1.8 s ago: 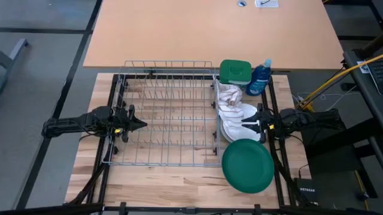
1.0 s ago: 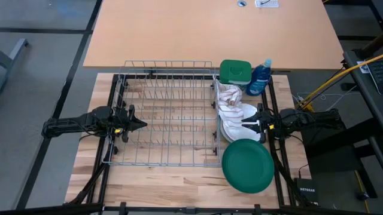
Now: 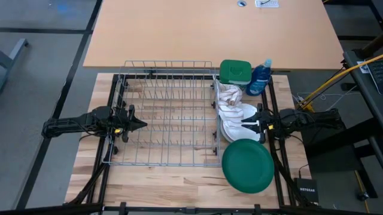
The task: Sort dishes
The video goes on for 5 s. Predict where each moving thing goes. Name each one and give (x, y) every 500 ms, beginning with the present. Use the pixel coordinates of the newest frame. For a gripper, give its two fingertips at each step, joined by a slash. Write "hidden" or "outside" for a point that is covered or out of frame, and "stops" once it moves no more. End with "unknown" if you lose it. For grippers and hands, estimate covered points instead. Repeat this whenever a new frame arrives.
robot's left gripper: (148, 126)/(148, 126) (148, 126)/(148, 126) (148, 126)/(148, 126) (148, 126)/(148, 126) (148, 124)/(148, 124) (131, 111)/(131, 111) (124, 103)/(124, 103) (162, 101)/(162, 101) (201, 113)/(201, 114) (228, 122)/(227, 127) (234, 133)/(234, 138)

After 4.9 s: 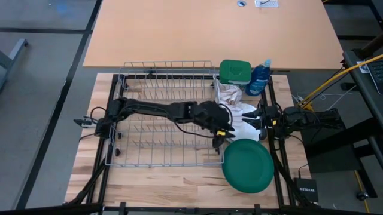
wire dish rack: (166, 115) (167, 115) (167, 115) (167, 115) (167, 115) (168, 115) (169, 112) (170, 108) stops
robot's left gripper: (234, 132)/(235, 137) (228, 135)/(228, 141) (231, 151)/(229, 158) (212, 162)/(211, 169) (192, 161)/(192, 167) (189, 162)/(189, 168) (180, 153)/(180, 154) (183, 146)/(183, 146) (183, 146)/(183, 146) (181, 151)/(181, 153) (179, 153)/(179, 159)
robot's right gripper: (242, 119)/(242, 116) (242, 119)/(242, 116) (242, 120)/(242, 117) (242, 126)/(242, 123) stops

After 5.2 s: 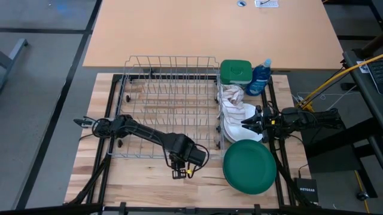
robot's left gripper: (177, 157)/(177, 163) (181, 154)/(182, 160) (191, 147)/(192, 153) (233, 156)/(230, 162) (231, 166)/(227, 170) (226, 166)/(221, 168) (232, 167)/(228, 168) (230, 167)/(226, 168) stops

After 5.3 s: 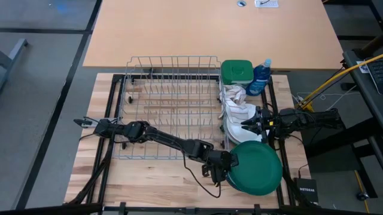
dark green plate: (255, 168) (255, 168) (258, 163) (263, 163) (271, 149) (272, 139) (264, 125) (250, 102) (236, 75) (222, 61) (208, 55)
robot's left gripper: (232, 169)/(229, 170) (232, 168)/(230, 169) (234, 169)/(234, 169) (238, 175)/(238, 175) (247, 165)/(247, 165) (249, 155)/(249, 155) (245, 146)/(244, 147) (243, 127)/(243, 127) (240, 98)/(240, 98) (231, 71)/(231, 71) (222, 63)/(222, 63)
robot's right gripper: (242, 127)/(241, 124) (242, 128)/(241, 124) (242, 127)/(241, 124) (254, 116)/(253, 112) (270, 107)/(269, 103) (269, 106)/(268, 102) (275, 82)/(277, 79) (290, 67)/(293, 65) (292, 65)/(296, 64) (291, 67)/(295, 65) (290, 68)/(294, 66)

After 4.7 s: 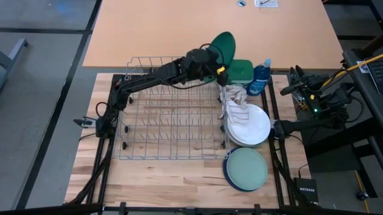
dark green plate: (218, 58) (199, 52) (173, 49) (153, 48) (152, 52) (162, 56) (183, 61) (203, 75) (203, 78) (204, 82) (205, 88)
robot's left gripper: (228, 65)/(228, 65) (211, 61)/(212, 61) (184, 55)/(184, 55) (163, 63)/(163, 63) (164, 70)/(164, 70) (165, 81)/(165, 81) (180, 87)/(180, 87) (190, 98)/(190, 98) (191, 102)/(191, 102) (192, 105)/(192, 105) (193, 108)/(193, 108)
robot's right gripper: (290, 68)/(294, 66) (290, 68)/(295, 66) (289, 68)/(294, 66) (274, 78)/(277, 75) (271, 80)/(274, 78) (268, 83)/(270, 81) (257, 83)/(260, 81) (253, 77)/(256, 76) (247, 84)/(249, 82) (235, 91)/(237, 88) (226, 94)/(229, 91)

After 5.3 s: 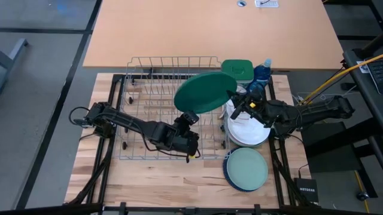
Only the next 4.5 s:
dark green plate: (205, 93) (208, 90) (210, 87) (210, 87) (210, 89) stops
robot's left gripper: (193, 109)/(193, 109) (193, 110)/(193, 112) (193, 117)/(194, 121) (186, 111)/(189, 115) (181, 101)/(185, 104) (180, 87)/(184, 91) (181, 95)/(185, 98) (180, 85)/(184, 88) (183, 84)/(185, 86) (183, 86)/(184, 86)
robot's right gripper: (227, 93)/(227, 92) (227, 91)/(228, 91) (234, 84)/(234, 83) (235, 83)/(236, 82) (234, 84)/(235, 84) (233, 85)/(234, 85) (234, 85)/(234, 84) (231, 87)/(231, 87) stops

